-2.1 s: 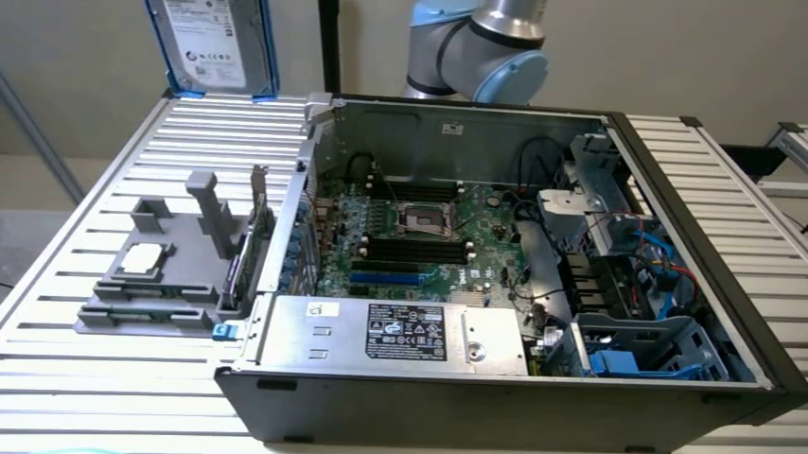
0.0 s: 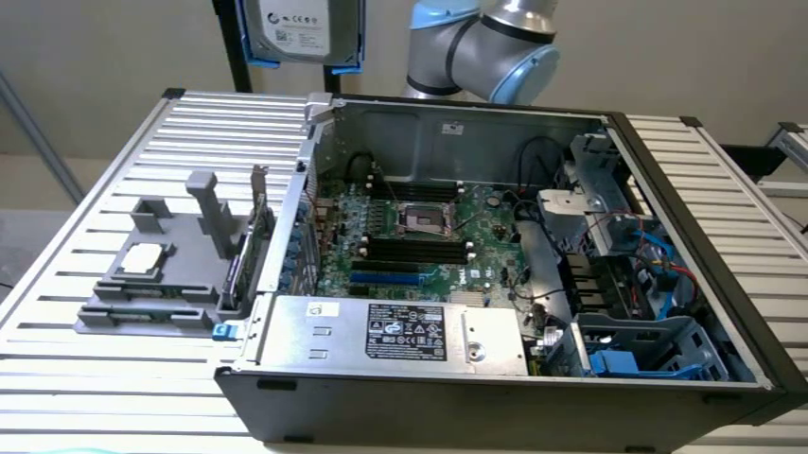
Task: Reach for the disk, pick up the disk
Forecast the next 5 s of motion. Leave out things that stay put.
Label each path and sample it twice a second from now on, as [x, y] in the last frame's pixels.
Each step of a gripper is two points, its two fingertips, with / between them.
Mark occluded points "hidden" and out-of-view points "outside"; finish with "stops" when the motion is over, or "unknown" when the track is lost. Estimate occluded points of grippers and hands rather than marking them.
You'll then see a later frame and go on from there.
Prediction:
hard disk in blue caddy: [300, 0] [323, 0] [346, 0] [369, 0] [385, 6] [402, 13] [419, 19] [445, 25] [477, 31] [509, 37] [541, 43]

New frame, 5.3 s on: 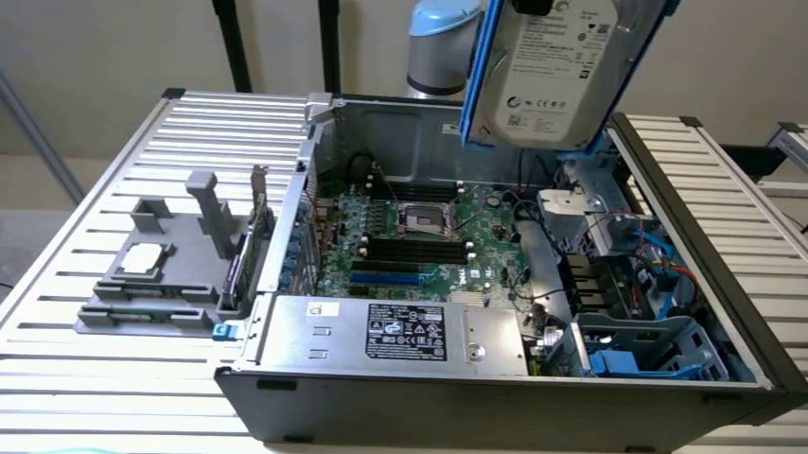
hard disk in blue caddy: [561, 47] [594, 59] [626, 72] [650, 86] [673, 103] [695, 124] [716, 145] [747, 160] [781, 173] [788, 186] [792, 194]
robot gripper: [530, 11]/[528, 0] [562, 21]/[558, 4] [599, 33]/[592, 13] [626, 49]/[618, 28] [651, 68]/[643, 45] [678, 92]/[669, 68] [708, 118]/[698, 93] [746, 138]/[734, 113] [785, 153]/[773, 127] [795, 170]/[781, 144] [800, 180]/[787, 154]

